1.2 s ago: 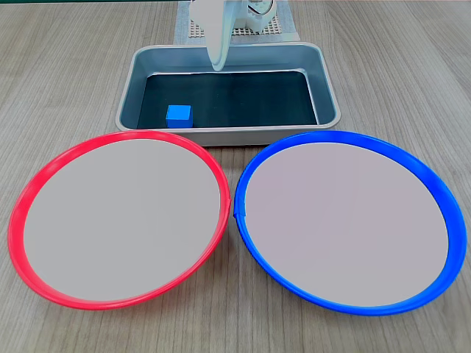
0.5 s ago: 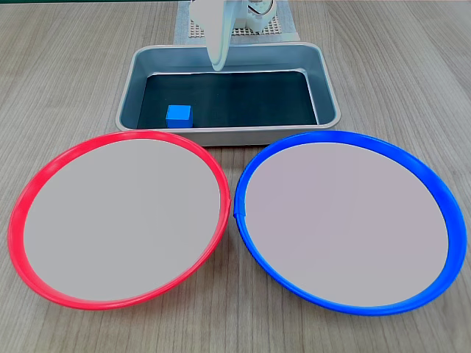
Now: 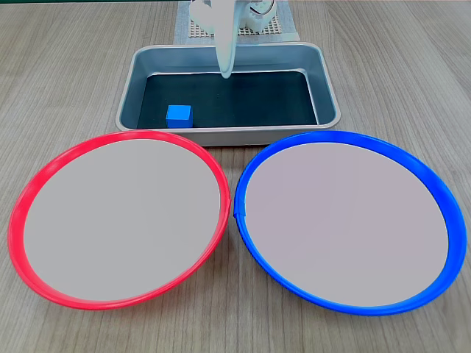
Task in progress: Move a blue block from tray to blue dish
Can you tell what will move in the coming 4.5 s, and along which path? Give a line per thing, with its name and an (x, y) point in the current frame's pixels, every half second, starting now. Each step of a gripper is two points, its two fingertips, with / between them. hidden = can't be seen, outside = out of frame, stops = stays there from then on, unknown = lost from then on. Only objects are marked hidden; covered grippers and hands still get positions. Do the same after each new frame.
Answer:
blue block: (180, 117) (180, 117) (179, 119) (199, 105) (200, 104) (240, 89) (319, 106) (353, 194) (366, 229) (366, 229)
white robot gripper: (224, 71)/(226, 76) (187, 79)/(188, 79) (174, 126)/(177, 101) (177, 117)/(180, 92) (194, 115)/(188, 92) (257, 100)/(237, 80) (306, 84)/(284, 68) (252, 87)/(246, 82) (220, 73)/(222, 76) (215, 63)/(217, 69)

